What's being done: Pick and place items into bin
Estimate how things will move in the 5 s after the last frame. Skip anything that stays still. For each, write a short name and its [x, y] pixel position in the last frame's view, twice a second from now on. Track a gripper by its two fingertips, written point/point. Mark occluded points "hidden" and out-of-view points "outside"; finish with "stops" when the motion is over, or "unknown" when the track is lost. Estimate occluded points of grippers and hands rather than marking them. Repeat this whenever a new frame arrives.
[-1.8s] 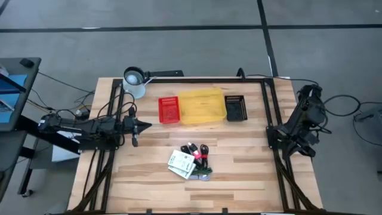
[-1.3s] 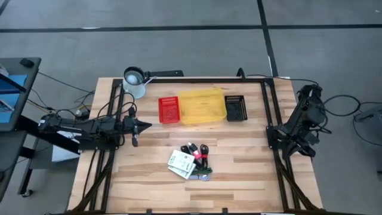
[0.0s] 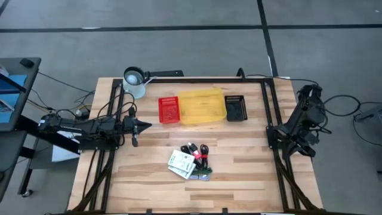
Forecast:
robot's left gripper: [152, 125]/[152, 125] [152, 125]/[152, 125] [152, 125]/[152, 125] [152, 125]/[152, 125] [152, 125]/[152, 125] [152, 125]/[152, 125] [152, 125]/[152, 125] [152, 125]/[152, 125] [152, 125]/[152, 125] [153, 127]/[153, 127] [152, 133]/[152, 133]
robot's right gripper: [283, 160]/[283, 160] [284, 160]/[284, 160] [290, 154]/[290, 154] [286, 146]/[286, 146] [258, 144]/[258, 144] [231, 141]/[231, 141] [220, 140]/[220, 139] [215, 143]/[216, 136] [209, 156]/[209, 149] [202, 162]/[202, 157] [199, 161]/[197, 157]

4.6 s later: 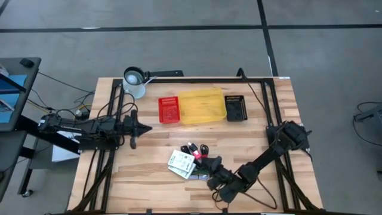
robot's left gripper: [153, 129]/[153, 129] [152, 133]/[152, 133] [152, 133]/[152, 133] [152, 137]/[152, 137] [156, 145]/[156, 145] [161, 148]/[161, 148] [165, 155]/[165, 155] [169, 156]/[169, 156] stops

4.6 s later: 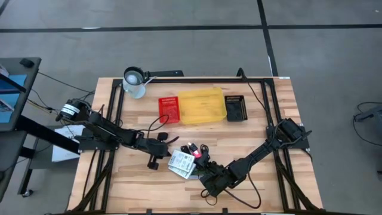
robot's right gripper: [199, 164]/[196, 159] [199, 162]/[195, 157] [199, 162]/[194, 158] [198, 161]/[193, 157] [196, 161]/[191, 157] [195, 159]/[190, 155] [194, 160]/[188, 157] [193, 160]/[188, 157] [192, 159]/[188, 156] stops

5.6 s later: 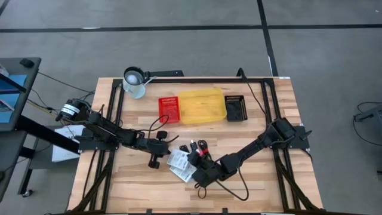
white printed packet: [179, 159] [179, 160] [179, 157] [178, 151] [177, 145] [175, 142] [174, 139] stops
robot's left gripper: [171, 154]/[171, 154] [171, 151]/[170, 153] [170, 140]/[169, 145] [168, 135]/[168, 139] [170, 134]/[170, 138] [170, 134]/[170, 138] [169, 131]/[169, 134] stops
robot's right gripper: [189, 156]/[188, 155] [190, 159]/[188, 158] [191, 155]/[190, 154] [189, 152]/[188, 150] [187, 145]/[187, 143] [186, 140]/[185, 138] [185, 137]/[184, 136] stops

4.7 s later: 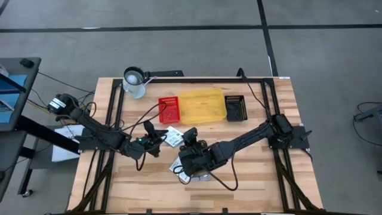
white printed packet: [174, 137] [174, 137] [174, 138] [174, 138] [173, 133] [173, 117] [171, 112] [169, 108] [168, 105] [166, 112] [164, 110]
robot's left gripper: [169, 132]/[169, 133] [169, 131]/[169, 133] [168, 131]/[169, 133] [169, 132]/[169, 133] [167, 129]/[167, 130] [167, 118]/[168, 119] [165, 117]/[166, 118] [162, 110]/[163, 112] [157, 106]/[158, 108] [157, 106]/[157, 107] [159, 99]/[158, 100]
robot's right gripper: [183, 138]/[183, 136] [183, 140]/[183, 138] [184, 140]/[183, 138] [185, 142]/[184, 140] [189, 146]/[186, 140] [197, 147]/[195, 141] [206, 139]/[205, 132] [210, 135]/[209, 127] [216, 136]/[215, 128] stops

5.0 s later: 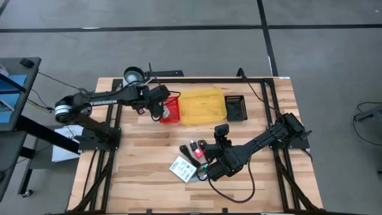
robot's left gripper: [159, 99]/[158, 100] [162, 96]/[160, 97] [161, 95]/[159, 95] [161, 95]/[160, 96] [161, 95]/[159, 95] [161, 95]/[159, 96] [162, 94]/[158, 95] [163, 95]/[159, 96] [168, 114]/[165, 117] [166, 138]/[162, 142] [156, 164]/[153, 166]
robot's right gripper: [216, 137]/[215, 129] [215, 136]/[215, 128] [214, 136]/[214, 128] [214, 136]/[214, 128] [214, 136]/[214, 128] [214, 136]/[214, 128] [214, 136]/[214, 128] [214, 136]/[214, 128] [216, 143]/[216, 134] [212, 159]/[213, 150] [216, 161]/[217, 152]

